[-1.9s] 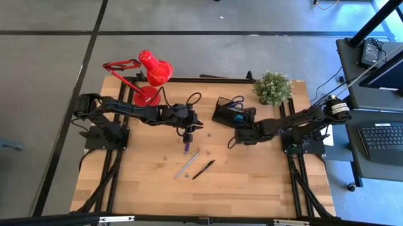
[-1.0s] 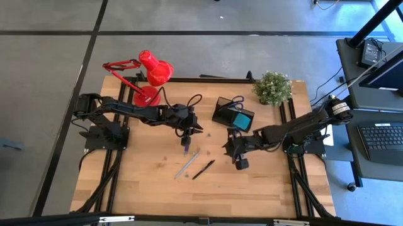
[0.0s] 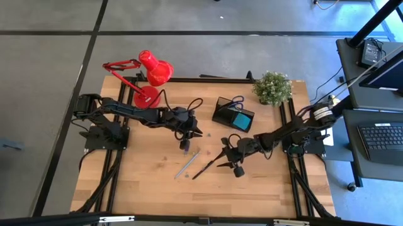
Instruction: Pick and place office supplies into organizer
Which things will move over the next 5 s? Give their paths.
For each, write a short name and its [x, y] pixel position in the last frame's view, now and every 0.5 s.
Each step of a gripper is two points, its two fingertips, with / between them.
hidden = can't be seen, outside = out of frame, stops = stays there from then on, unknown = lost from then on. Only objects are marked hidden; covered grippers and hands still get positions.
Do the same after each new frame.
black pen: [203, 169] [203, 169] [202, 167] [203, 165] [208, 154] [219, 131] [227, 110] [227, 106] stops
robot's right gripper: [216, 166]/[214, 161] [212, 166]/[210, 160] [211, 166]/[209, 161] [210, 163]/[210, 162] [213, 159]/[213, 157] [230, 130]/[230, 128] [244, 104]/[244, 102] [239, 102]/[239, 100] [235, 105]/[235, 104] [236, 104]/[236, 100] [236, 103]/[236, 95]

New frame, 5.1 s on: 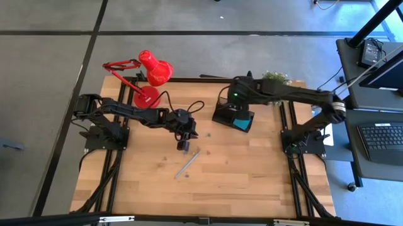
silver pen: [187, 165] [187, 165] [187, 165] [187, 165] [187, 165] hidden hidden hidden hidden hidden [198, 161]
robot's left gripper: [198, 137]/[198, 139] [191, 158]/[191, 161] [187, 160]/[188, 166] [183, 163]/[185, 167] [184, 166]/[186, 170] [183, 166]/[185, 170] [180, 166]/[182, 170] [180, 165]/[180, 166] [183, 165]/[183, 166] [187, 164]/[187, 165] [192, 163]/[192, 164]
robot's right gripper: [235, 103]/[236, 95] [225, 111]/[226, 103] [210, 125]/[208, 117] [206, 129]/[205, 121] [207, 130]/[206, 122] [209, 131]/[208, 123] [210, 132]/[209, 124] [211, 142]/[211, 134] [215, 160]/[215, 152] [217, 170]/[217, 162] [209, 172]/[209, 164]

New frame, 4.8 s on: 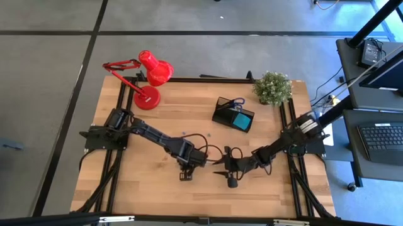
silver pen: [198, 161] [199, 161] [200, 161] [200, 161] [200, 161] [200, 161] [200, 161] [200, 161] [202, 162] [203, 162] [206, 165]
robot's left gripper: [190, 163]/[190, 164] [192, 164]/[192, 165] [192, 164]/[192, 165] [192, 164]/[192, 165] [192, 163]/[192, 164] [193, 163]/[193, 164] [199, 162]/[198, 165] [198, 159]/[197, 163] [195, 157]/[195, 160] [192, 156]/[192, 160] [189, 154]/[189, 157]
robot's right gripper: [213, 173]/[212, 165] [209, 168]/[209, 160] [209, 166]/[210, 159] [210, 164]/[210, 160] [210, 164]/[210, 162] [210, 164]/[210, 163] [209, 164]/[209, 163] [209, 164]/[209, 163] [211, 163]/[211, 163] [211, 163]/[211, 162] [216, 160]/[216, 159]

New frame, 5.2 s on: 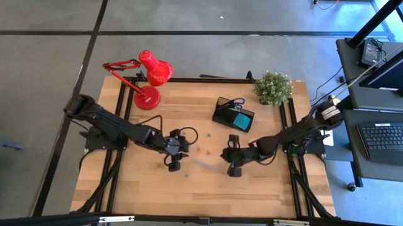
silver pen: [208, 166] [202, 183] [203, 185] [203, 185] [204, 183] [207, 173] [210, 160] [212, 156] [213, 154] stops
robot's left gripper: [188, 152]/[189, 155] [192, 168]/[190, 172] [196, 179]/[194, 184] [197, 179]/[194, 185] [195, 175]/[194, 178] [197, 171]/[197, 171] [206, 158]/[206, 158] [209, 155]/[209, 155] stops
robot's right gripper: [220, 156]/[220, 156] [221, 151]/[221, 151] [219, 150]/[219, 150] [219, 151]/[220, 150] [220, 151]/[220, 150] [225, 156]/[225, 155] [229, 157]/[229, 156] [234, 157]/[234, 151] [234, 155]/[234, 148] stops

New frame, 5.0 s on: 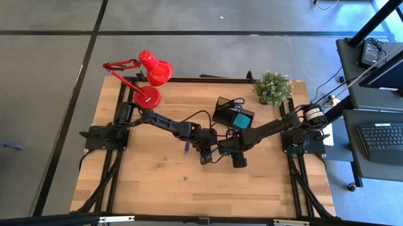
silver pen: [213, 152] [213, 153] [213, 153] [213, 153] [214, 152] [214, 152] [214, 152] [214, 152] [214, 152] [217, 151] [220, 140]
robot's left gripper: [210, 153]/[210, 153] [210, 154]/[210, 154] [210, 154]/[210, 154] [211, 153]/[211, 154] [212, 153]/[212, 153] [212, 153]/[212, 153] [212, 153]/[212, 153] [212, 152]/[212, 153] [212, 150]/[213, 154] [205, 147]/[205, 150] [190, 143]/[191, 147]
robot's right gripper: [233, 154]/[232, 147] [233, 152]/[232, 146] [232, 153]/[231, 146] [233, 154]/[232, 148] [234, 154]/[233, 150] [235, 154]/[234, 150] [235, 153]/[235, 151] [235, 152]/[235, 151] [235, 152]/[235, 152] [239, 151]/[239, 150] [241, 140]/[241, 140]

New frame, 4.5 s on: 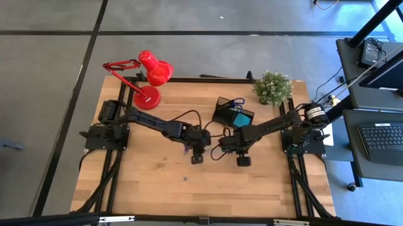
silver pen: [217, 151] [220, 140] [222, 129] [223, 120] [218, 119] [212, 120] [210, 122] [210, 123] [210, 124] [213, 122] [217, 116]
robot's left gripper: [205, 147]/[205, 150] [190, 143]/[191, 147] [188, 142]/[189, 146] [196, 131]/[197, 134] [203, 117]/[203, 119] [203, 117]/[203, 121] [202, 112]/[202, 116] [201, 116]/[201, 117] [201, 116]/[201, 117] [204, 120]/[204, 120] [212, 117]/[212, 117]
robot's right gripper: [239, 151]/[239, 150] [241, 140]/[241, 140] [241, 116]/[241, 115] [243, 107]/[243, 107] [238, 124]/[238, 124] [225, 128]/[225, 128] [222, 133]/[223, 132] [222, 133]/[222, 132] [221, 133]/[222, 131] [221, 124]/[222, 116] [227, 119]/[228, 110]

